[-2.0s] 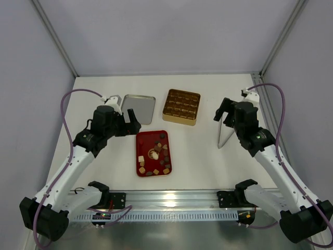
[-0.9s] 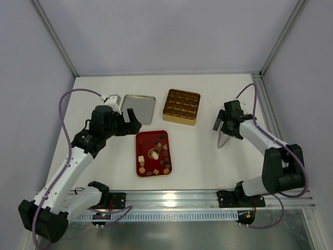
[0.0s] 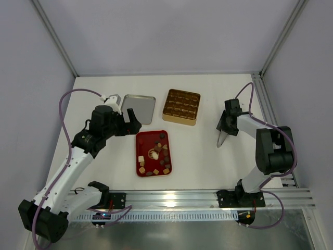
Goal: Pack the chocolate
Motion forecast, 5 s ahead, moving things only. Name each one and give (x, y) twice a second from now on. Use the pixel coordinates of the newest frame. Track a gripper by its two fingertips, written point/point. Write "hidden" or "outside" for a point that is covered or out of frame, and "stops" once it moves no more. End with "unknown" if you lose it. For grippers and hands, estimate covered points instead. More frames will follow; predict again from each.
metal tongs: (224, 130) (226, 128) (225, 126) (218, 126) (190, 133) (162, 142) (152, 144) (153, 146) (153, 147) (154, 147) (156, 146)
robot's left gripper: (123, 126)/(141, 125) (123, 126)/(141, 125) (123, 126)/(141, 125) (123, 126)/(141, 125) (122, 126)/(140, 124) (117, 125)/(135, 122) (113, 124)/(132, 121) stops
robot's right gripper: (220, 130)/(230, 133) (223, 126)/(230, 129) (223, 128)/(231, 131) (216, 127)/(222, 128) (187, 138)/(193, 137) (161, 145)/(167, 143) (153, 147)/(159, 145) (152, 149)/(158, 146) stops

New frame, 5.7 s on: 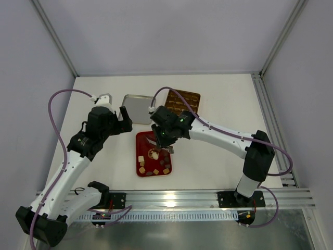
metal tongs: (159, 144) (171, 126) (179, 107) (183, 95) (183, 96) (181, 100) (176, 117) (174, 135) (173, 150) (173, 152) (173, 153)
red chocolate: (147, 138) (159, 119) (170, 100) (176, 88) (174, 90) (173, 93) stops
robot's right gripper: (159, 146)/(162, 145) (169, 132)/(173, 131) (184, 101)/(188, 101) (182, 99)/(185, 99) (181, 99)/(186, 99) (180, 99)/(185, 100) (177, 113)/(183, 112) (174, 147)/(179, 145) (172, 154)/(178, 151) stops

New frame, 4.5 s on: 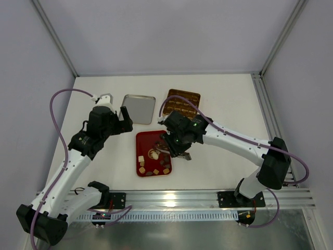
metal tongs: (173, 152) (173, 153) (172, 150) (173, 141) (182, 113) (191, 96) (190, 97) (189, 98) (186, 95) (176, 124) (173, 146)
brown chocolate: (158, 149) (157, 148) (157, 147) (159, 137) (169, 106) (183, 90) (182, 91) (181, 94) (181, 95) hidden (181, 95)
robot's right gripper: (172, 155)/(178, 152) (172, 157)/(177, 153) (173, 156)/(176, 153) (171, 149)/(174, 147) (184, 112)/(188, 111) (189, 99)/(193, 99) (188, 99)/(193, 99) (186, 101)/(192, 100) (184, 98)/(190, 97) (175, 128)/(181, 126) (171, 148)/(177, 145)

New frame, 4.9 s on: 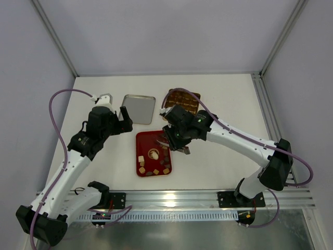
metal tongs: (173, 145) (171, 147) (169, 146) (168, 145) (168, 146) (171, 144) (172, 144) (172, 145) (171, 143) (169, 138) (171, 134)
robot's right gripper: (171, 148)/(177, 145) (170, 150)/(175, 147) (167, 148)/(174, 145) (167, 147)/(173, 144) (166, 148)/(172, 145) (170, 146)/(175, 144) (170, 147)/(175, 145) (171, 148)/(176, 146) (170, 145)/(173, 143) (169, 143)/(173, 141) (171, 137)/(176, 135)

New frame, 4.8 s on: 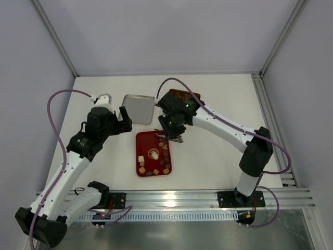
small dark chocolate: (160, 139) (160, 139) (160, 139) (160, 139) (160, 139) (160, 139) (160, 139) (157, 140) (155, 141) stops

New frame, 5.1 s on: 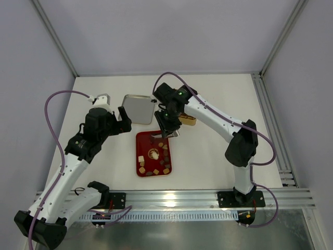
metal tongs: (165, 135) (167, 135) (170, 132) (175, 119) (189, 103) (198, 94) (199, 92) (199, 96) (199, 96) (192, 104) (175, 140)
small dark chocolate: (153, 139) (155, 138) (157, 135) (162, 120) (176, 102) (187, 92) (189, 92) (189, 95) stops
robot's right gripper: (164, 138)/(168, 136) (166, 137)/(170, 135) (167, 136)/(171, 135) (172, 126)/(176, 125) (187, 106)/(191, 106) (198, 94)/(202, 95) (198, 94)/(202, 95) (198, 98)/(202, 99) (197, 98)/(203, 99) (190, 104)/(196, 104) (174, 142)/(180, 140)

